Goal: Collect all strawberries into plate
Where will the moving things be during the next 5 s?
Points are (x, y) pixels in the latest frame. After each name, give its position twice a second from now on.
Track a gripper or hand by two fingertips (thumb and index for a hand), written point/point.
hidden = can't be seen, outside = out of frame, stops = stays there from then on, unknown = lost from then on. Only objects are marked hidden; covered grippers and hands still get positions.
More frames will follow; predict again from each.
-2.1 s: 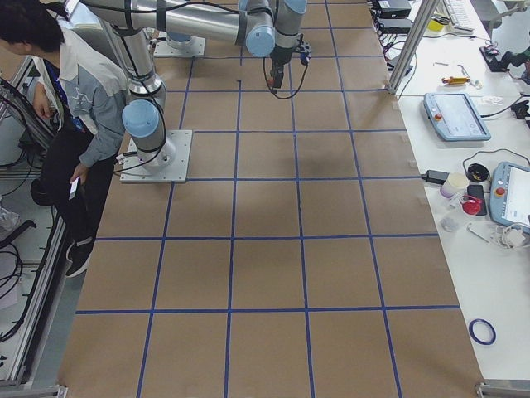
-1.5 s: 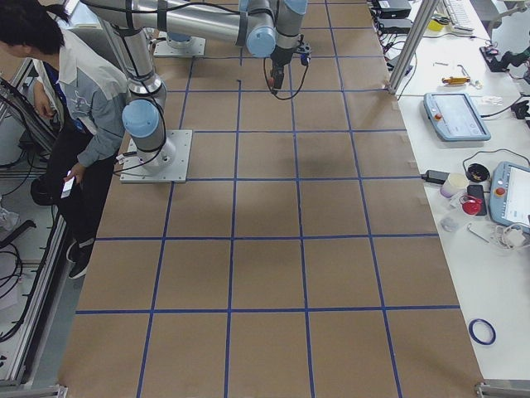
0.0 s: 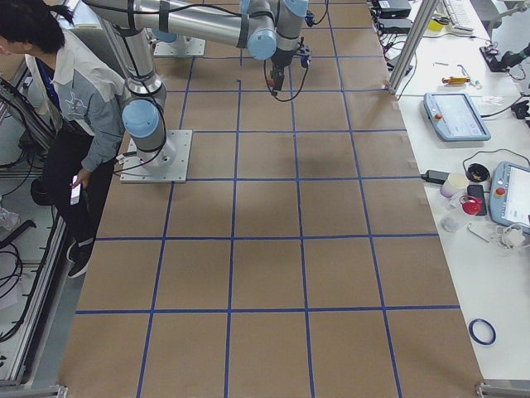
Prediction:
hand on the right: (72, 187)/(81, 190) (70, 185)/(79, 189) (68, 184)/(78, 187) (64, 183)/(73, 188) (60, 183)/(68, 188) (61, 183)/(69, 188) (63, 183)/(71, 188) (65, 184)/(72, 188) (66, 183)/(74, 187) (69, 187)/(77, 190) (73, 193)/(80, 196)
robot's left gripper: (285, 45)/(288, 55) (280, 58)/(284, 67) (277, 65)/(281, 74) (274, 71)/(276, 78) (274, 71)/(275, 75) (277, 48)/(277, 53) (273, 31)/(272, 35) (270, 30)/(268, 36) (282, 20)/(278, 31) (284, 31)/(279, 42) (284, 53)/(277, 61)

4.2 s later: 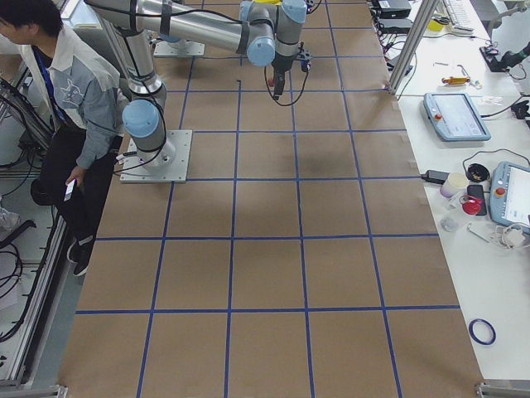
hand on the right: (66, 183)/(75, 187) (70, 189)/(78, 192) (74, 195)/(82, 198) (78, 200)/(85, 204) (78, 201)/(85, 204) (76, 195)/(82, 198) (68, 172)/(71, 177) (61, 149)/(60, 155) (55, 130)/(52, 139) (53, 128)/(51, 136) (51, 125)/(50, 133)
robot's left gripper: (284, 21)/(280, 32) (284, 39)/(278, 49) (286, 59)/(278, 66) (283, 68)/(274, 73) (278, 73)/(269, 78) (275, 77)/(267, 81) (272, 80)/(269, 81) (274, 75)/(271, 76) (279, 56)/(276, 58) (277, 28)/(274, 30) (269, 23)/(266, 25)

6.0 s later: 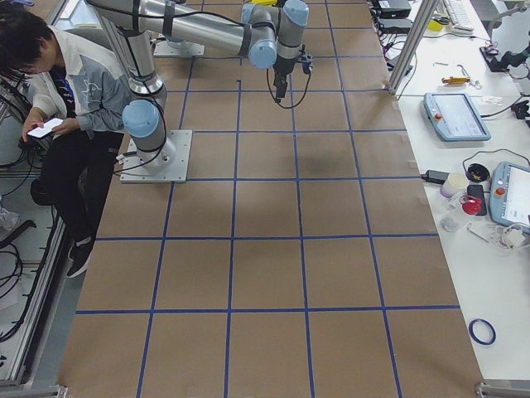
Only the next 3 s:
robot's left gripper: (276, 20)/(268, 25) (286, 4)/(281, 14) outside/(286, 3) outside stops
robot's right gripper: (276, 86)/(277, 102) (278, 85)/(279, 100) (282, 68)/(283, 83) (279, 53)/(281, 67) (282, 54)/(284, 69) (286, 55)/(288, 69) (287, 54)/(289, 69)

